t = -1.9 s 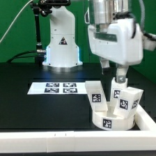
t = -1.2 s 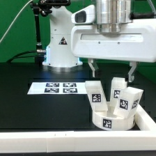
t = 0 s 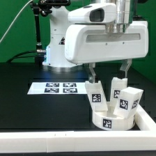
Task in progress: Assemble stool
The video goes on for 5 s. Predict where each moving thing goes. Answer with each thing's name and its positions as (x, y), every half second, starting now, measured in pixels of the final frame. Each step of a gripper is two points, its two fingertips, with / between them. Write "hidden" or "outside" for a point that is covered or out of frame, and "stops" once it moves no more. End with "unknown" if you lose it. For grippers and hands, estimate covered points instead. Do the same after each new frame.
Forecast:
white stool leg: (97, 97) (97, 97) (97, 97) (97, 97) (97, 97) (97, 97) (97, 97) (99, 97) (100, 97) (101, 98) (103, 98)
white stool leg: (118, 93) (118, 93) (118, 93) (118, 93) (118, 93) (116, 94) (115, 94) (116, 94) (117, 94) (118, 94) (119, 94)
gripper: (97, 82)/(119, 78) (96, 82)/(112, 78) (98, 86)/(102, 80) (95, 91)/(97, 84) (94, 89)/(97, 86) (91, 89)/(100, 86) (89, 87)/(103, 87) (92, 87)/(107, 88) (94, 86)/(108, 89) (98, 86)/(108, 90) (103, 87)/(108, 90)

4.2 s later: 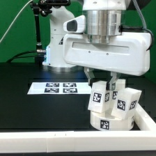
white stool leg: (100, 97) (102, 98) (104, 98) (105, 99) (104, 99) stops
white stool leg: (117, 94) (118, 94) (119, 94) stops
gripper: (95, 86)/(108, 89) (99, 87)/(107, 90) (105, 87)/(107, 90) (107, 87)/(106, 91) (113, 81)/(117, 89) (107, 83)/(122, 88) (101, 82)/(128, 85) (96, 83)/(126, 83) (93, 86)/(121, 82) (91, 88)/(114, 84) (88, 91)/(111, 86)

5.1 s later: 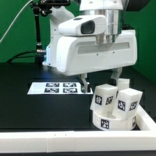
white stool leg: (104, 100) (103, 100) (101, 101) (100, 101) (100, 101) (99, 100) (98, 100) (99, 99) (100, 99) (101, 99) (102, 99)
round white stool seat: (114, 117) (113, 118) (112, 118) (113, 118) (114, 118) (115, 118) (115, 118) (116, 119) (117, 120) stops
white stool leg: (127, 104) (126, 104) (126, 104) (126, 105) (127, 105) (128, 105) (129, 105) (126, 107) (123, 109) (120, 109) (118, 109)
white stool leg: (121, 94) (119, 94) (118, 94) (119, 94) (121, 94) (121, 95) (121, 95) (126, 96) (131, 98) (134, 100) (135, 100)
gripper: (88, 92)/(110, 87) (92, 94)/(107, 90) (93, 93)/(106, 91) (91, 92)/(106, 92) (94, 91)/(108, 93) (96, 91)/(108, 93) (99, 90)/(105, 94) (103, 91)/(101, 94) (108, 91)/(101, 94) (110, 90)/(102, 94) (113, 81)/(100, 88)

